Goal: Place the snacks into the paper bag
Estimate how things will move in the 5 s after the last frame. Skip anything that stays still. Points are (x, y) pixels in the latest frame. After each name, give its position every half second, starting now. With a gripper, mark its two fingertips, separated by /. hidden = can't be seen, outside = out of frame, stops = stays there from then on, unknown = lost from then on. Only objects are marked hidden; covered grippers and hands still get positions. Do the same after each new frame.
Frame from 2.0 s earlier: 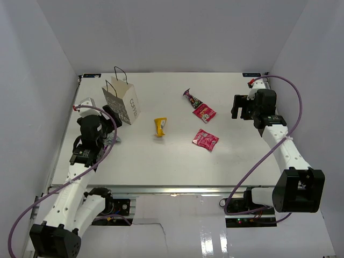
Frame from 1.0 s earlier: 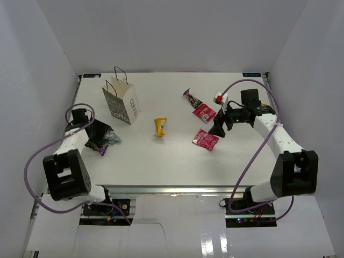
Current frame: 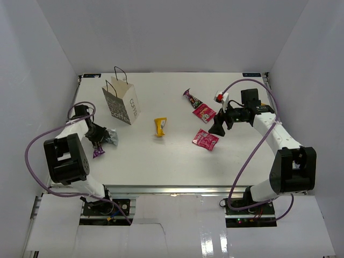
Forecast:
silver snack packet: (110, 137) (98, 83) (119, 63) (119, 72) hidden hidden hidden hidden hidden hidden hidden
purple and brown candy packet: (192, 99) (192, 99) (192, 99) (192, 99) (192, 99) (192, 99) (192, 99) (192, 99) (191, 98) (191, 94) (154, 91)
robot's left gripper: (107, 141)/(109, 137) (95, 86)/(97, 83) (115, 64)/(117, 61) (113, 74)/(116, 72) (111, 78)/(118, 74) (107, 74)/(120, 68) (92, 94)/(109, 88) (87, 117)/(104, 109) (90, 122)/(106, 113) (94, 130)/(109, 121) (98, 136)/(112, 126)
robot's right gripper: (209, 131)/(215, 119) (208, 132)/(214, 120) (208, 133)/(214, 121) (208, 134)/(214, 122) (208, 134)/(214, 122) (205, 128)/(215, 119) (191, 106)/(200, 95) (185, 100)/(196, 91) (185, 99)/(188, 96) (185, 96)/(186, 94) (153, 94)/(154, 91)

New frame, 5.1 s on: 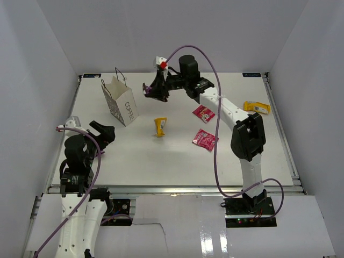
purple and brown candy packet: (150, 91) (115, 89) (110, 79) (109, 76) (109, 83) (110, 83) hidden hidden hidden hidden hidden
robot's left gripper: (98, 136)/(112, 126) (101, 139)/(114, 130) (102, 141)/(115, 132) (104, 141)/(117, 133) (106, 145)/(119, 136) (107, 145)/(120, 137) (108, 145)/(120, 136) (105, 144)/(117, 135) (99, 147)/(113, 136) (90, 146)/(104, 139) (93, 139)/(98, 136)
robot's right gripper: (145, 95)/(145, 92) (106, 93)/(108, 89) (104, 81)/(106, 77) (102, 75)/(105, 70) (102, 84)/(108, 75) (102, 85)/(110, 73) (105, 84)/(113, 70) (108, 88)/(116, 72) (172, 97)/(176, 82) (197, 133)/(200, 121) (199, 134)/(202, 122)

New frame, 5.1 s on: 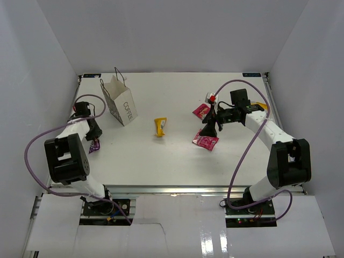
purple and brown candy packet: (95, 142) (104, 119) (117, 81) (117, 81) hidden hidden hidden hidden hidden hidden hidden
red snack packet: (204, 113) (204, 113) (204, 113) (204, 113) (204, 113) (204, 113) (204, 113) (206, 114) (203, 119) (191, 122) (183, 130)
robot's left gripper: (93, 138)/(98, 136) (103, 112)/(105, 111) (118, 72)/(120, 72) (118, 72)/(121, 72) (112, 75)/(122, 74) (111, 69)/(124, 69) (118, 105)/(129, 105) (123, 114)/(131, 110) (154, 129)/(160, 121) (174, 128)/(181, 122) (179, 126)/(184, 122)
robot's right gripper: (199, 134)/(202, 122) (200, 133)/(203, 122) (200, 134)/(203, 123) (202, 136)/(206, 125) (203, 136)/(206, 125) (207, 122)/(220, 118) (203, 111)/(213, 104) (205, 114)/(212, 109) (206, 120)/(207, 120) (187, 123)/(188, 122) (182, 128)/(182, 127)

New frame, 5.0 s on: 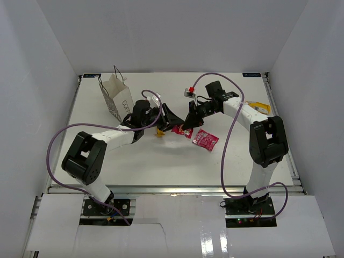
red snack packet: (183, 130) (188, 124) (187, 124) (176, 114) (138, 79) (112, 73) (113, 80) (114, 83) hidden hidden hidden
robot's left gripper: (179, 126)/(184, 122) (180, 127)/(185, 124) (183, 125)/(183, 125) (173, 117)/(173, 117) (133, 78)/(133, 78) (111, 76)/(111, 76) (111, 79)/(111, 79) (107, 82)/(118, 77) (120, 80)/(134, 78) (134, 107)/(145, 105) (159, 125)/(168, 123)
robot's right gripper: (182, 128)/(182, 127) (185, 123)/(185, 122) (185, 123)/(185, 122) (185, 122)/(187, 114) (201, 106)/(208, 98) (209, 105)/(222, 99) (209, 107)/(222, 101) (206, 114)/(214, 106) (204, 141)/(214, 133) (204, 145)/(216, 138) (203, 139)/(211, 134)

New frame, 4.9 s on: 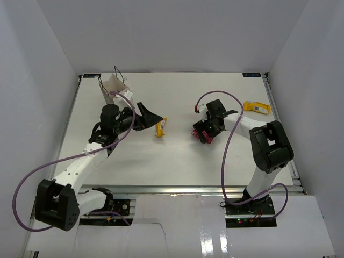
red snack packet: (203, 135) (201, 136) (197, 137) (194, 138) (183, 123) (150, 95) (121, 83) (114, 84) hidden hidden hidden
robot's left gripper: (152, 120)/(162, 118) (168, 134)/(177, 128) (184, 136)/(193, 129) (192, 136)/(194, 135) (185, 132)/(186, 132) (151, 80)/(152, 80) (112, 77)/(113, 77) (110, 78)/(111, 78) (108, 77)/(123, 73) (125, 94)/(138, 92) (132, 104)/(143, 101)
robot's right gripper: (202, 141)/(214, 133) (204, 141)/(206, 140) (197, 144)/(197, 143) (195, 143)/(196, 142) (196, 137)/(202, 126) (210, 115)/(220, 106) (210, 120)/(219, 112) (211, 121)/(220, 112) (229, 104)/(245, 100) (243, 109)/(253, 98) (257, 108)/(259, 96)

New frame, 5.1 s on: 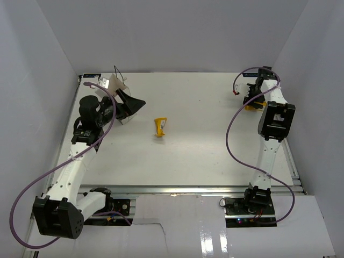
yellow snack bar: (257, 106) (248, 112) (213, 116) (198, 120) (194, 121) (188, 119) (179, 115) (153, 99) (127, 82) (114, 78) (114, 84)
robot's left gripper: (134, 106)/(145, 102) (154, 111)/(165, 108) (178, 117)/(189, 112) (185, 118)/(192, 116) (188, 119)/(190, 118) (186, 120)/(188, 119) (174, 113)/(176, 113) (132, 83)/(135, 82) (114, 74)/(117, 73) (108, 77)/(111, 75) (105, 80)/(118, 75)
robot's right gripper: (256, 109)/(259, 97) (247, 114)/(248, 112) (214, 116)/(215, 116) (193, 123)/(193, 122) (192, 123)/(192, 122) (190, 126)/(191, 122) (190, 125)/(191, 119) (196, 122)/(198, 116) (196, 125)/(198, 119) (196, 125)/(198, 119) (190, 130)/(191, 124)

